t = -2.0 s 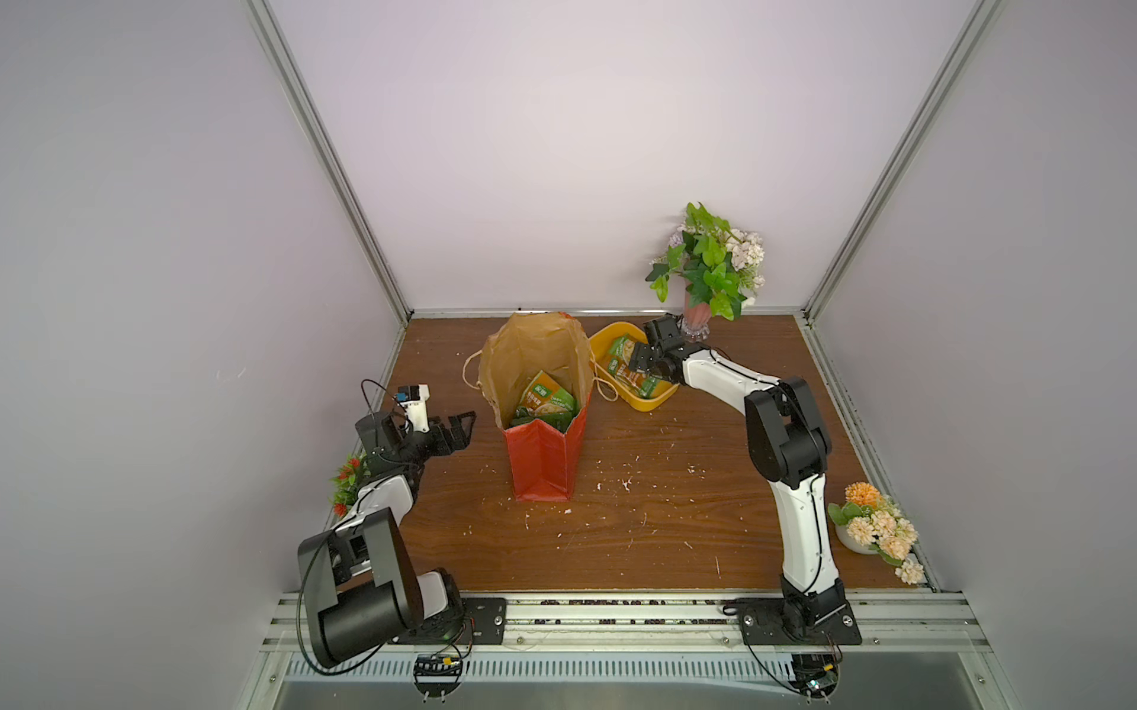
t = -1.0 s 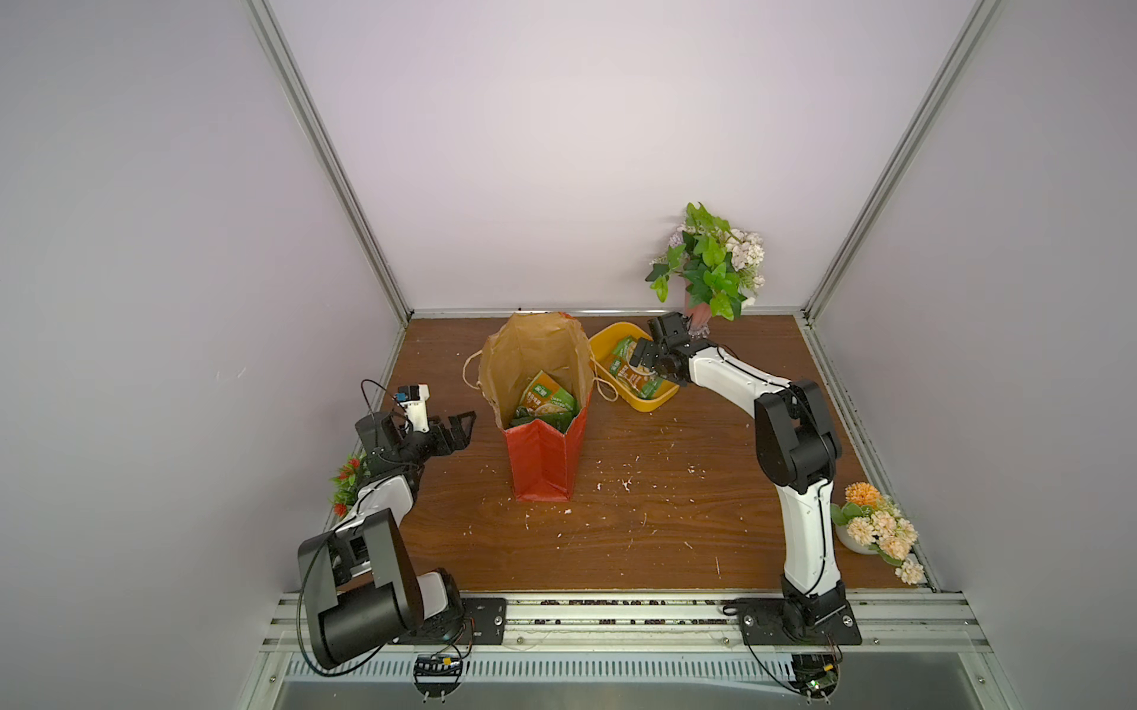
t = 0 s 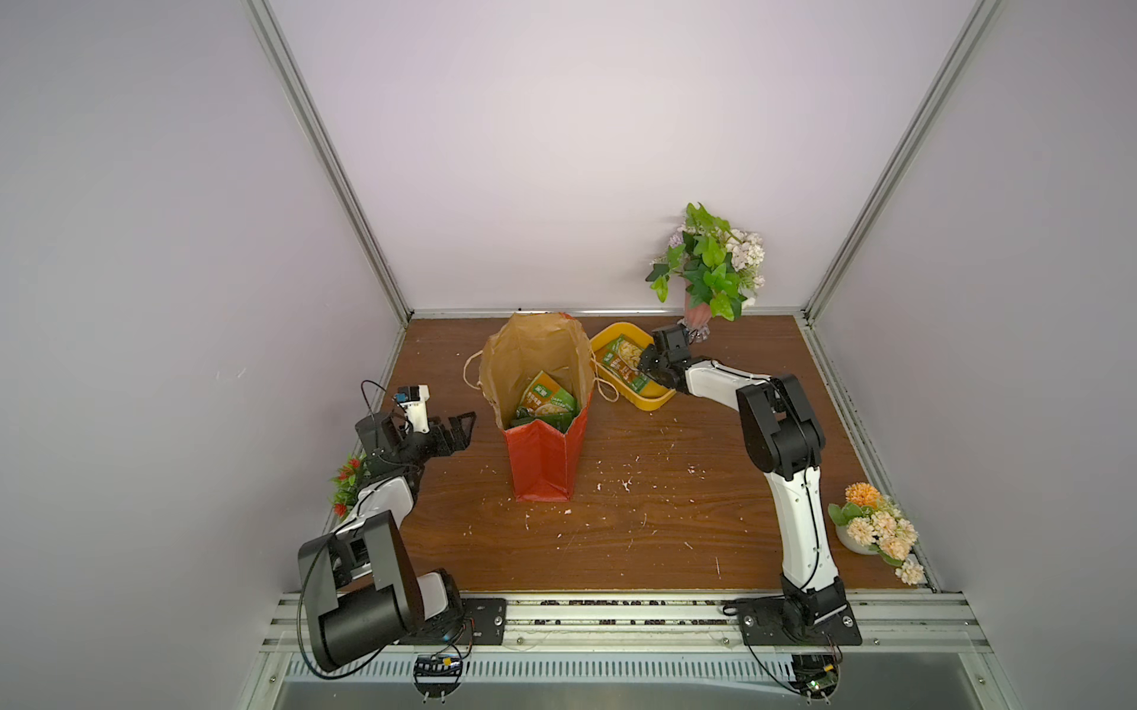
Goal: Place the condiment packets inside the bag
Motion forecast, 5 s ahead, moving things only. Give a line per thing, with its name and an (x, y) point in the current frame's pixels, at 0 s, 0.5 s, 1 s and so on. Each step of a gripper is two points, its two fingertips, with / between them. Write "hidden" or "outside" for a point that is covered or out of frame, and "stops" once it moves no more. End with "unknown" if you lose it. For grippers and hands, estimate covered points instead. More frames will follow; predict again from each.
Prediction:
green and orange condiment packet: (625, 364) (618, 367) (635, 353) (645, 342) (645, 366) (641, 382) (636, 383) (632, 365) (610, 304) (533, 333) (533, 356)
green and yellow condiment packet: (624, 366) (616, 369) (632, 359) (642, 348) (634, 369) (624, 378) (622, 377) (622, 377) (624, 378) hidden hidden
robot's right gripper: (639, 358)/(647, 365) (636, 361)/(636, 362) (646, 339)/(646, 339) (650, 327)/(651, 328) (651, 365)/(654, 367) (673, 369)/(688, 375) (648, 369)/(674, 377) (663, 362)/(663, 362) (608, 292)/(608, 292) (533, 335)/(534, 335) (571, 323)/(607, 319)

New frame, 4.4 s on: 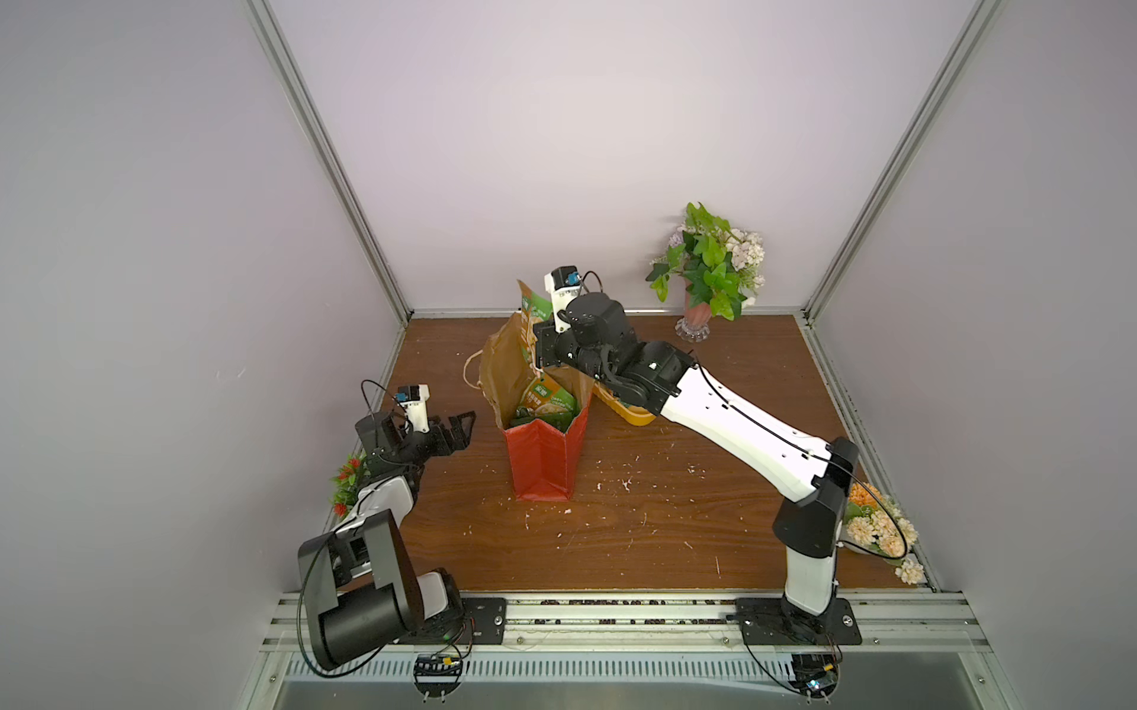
yellow plastic tray: (633, 378) (633, 378) (633, 378) (633, 378) (633, 378) (632, 378) (631, 378) (634, 378) (634, 378) (636, 392) (646, 425)
green and orange condiment packet: (533, 328) (533, 352) (533, 375) (533, 394) stops
green and yellow condiment packet: hidden hidden hidden (624, 378) (622, 378) (619, 378) (619, 378) (622, 378) (621, 378) (625, 393) (637, 427)
robot's right gripper: (534, 321)/(534, 321) (543, 331)/(580, 324) (636, 330)/(672, 339) (614, 366)/(649, 373) (611, 367)/(644, 374) (632, 373)/(633, 373) (626, 363)/(626, 363) (613, 357)/(644, 367) (602, 370)/(637, 370) (633, 385)/(639, 385) (660, 437)/(660, 437)

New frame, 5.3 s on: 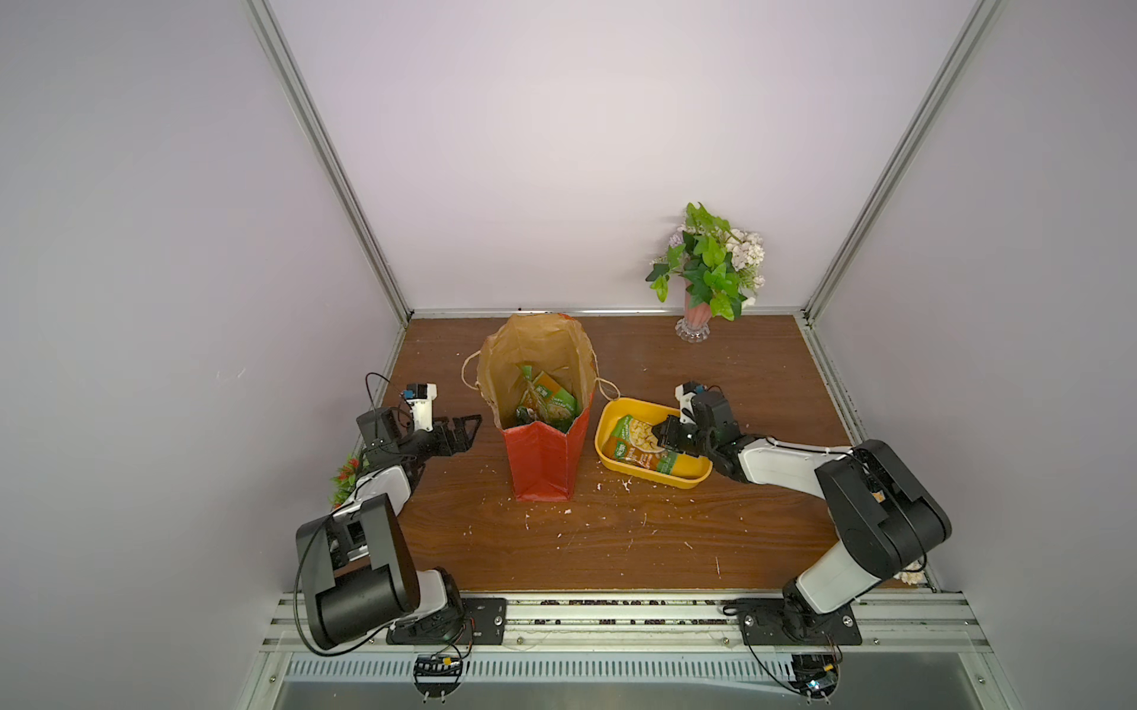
green and yellow condiment packet: (643, 444) (644, 444) (643, 443) (640, 443) (636, 442) (640, 431) (656, 403) (627, 343) (552, 337) (526, 394) (528, 396)
robot's right gripper: (652, 428)/(652, 428) (649, 407)/(680, 419) (644, 435)/(681, 445) (637, 445)/(674, 457) (640, 431)/(655, 437) (652, 437)/(652, 437) (666, 385)/(667, 385) (652, 323)/(652, 323) (574, 315)/(575, 315) (549, 309)/(587, 302) (693, 371)/(741, 371)

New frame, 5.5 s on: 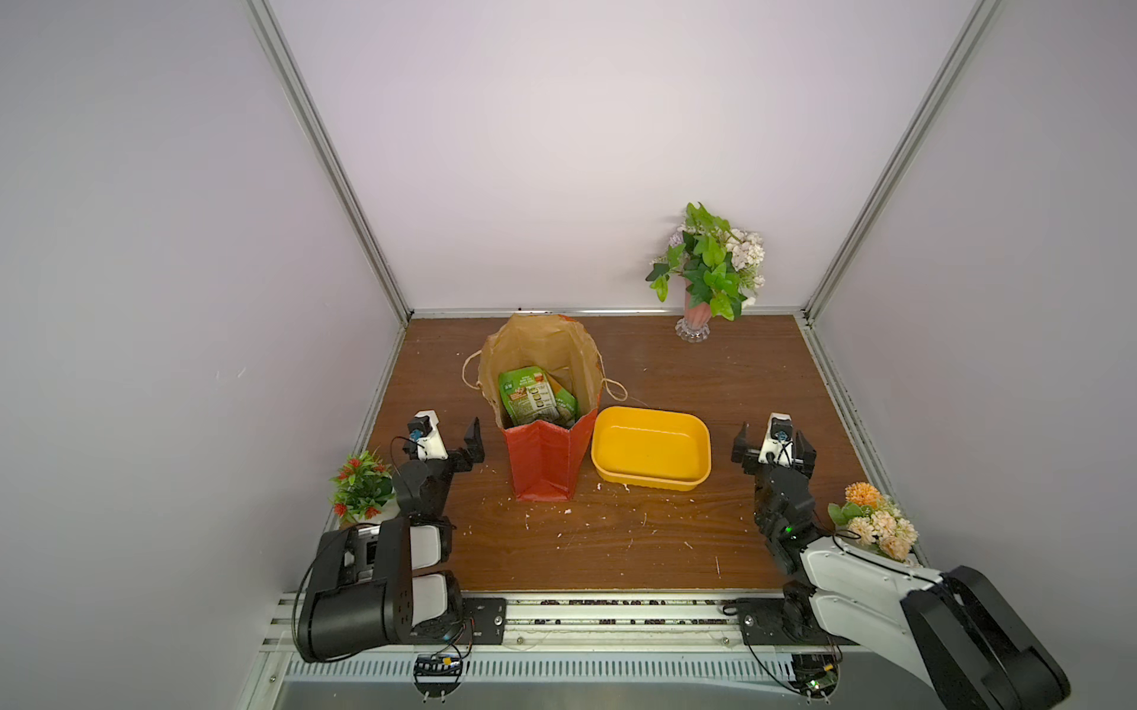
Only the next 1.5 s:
robot's right gripper: (746, 423)/(795, 430) (739, 430)/(785, 432) (738, 407)/(782, 409) (738, 407)/(781, 409)

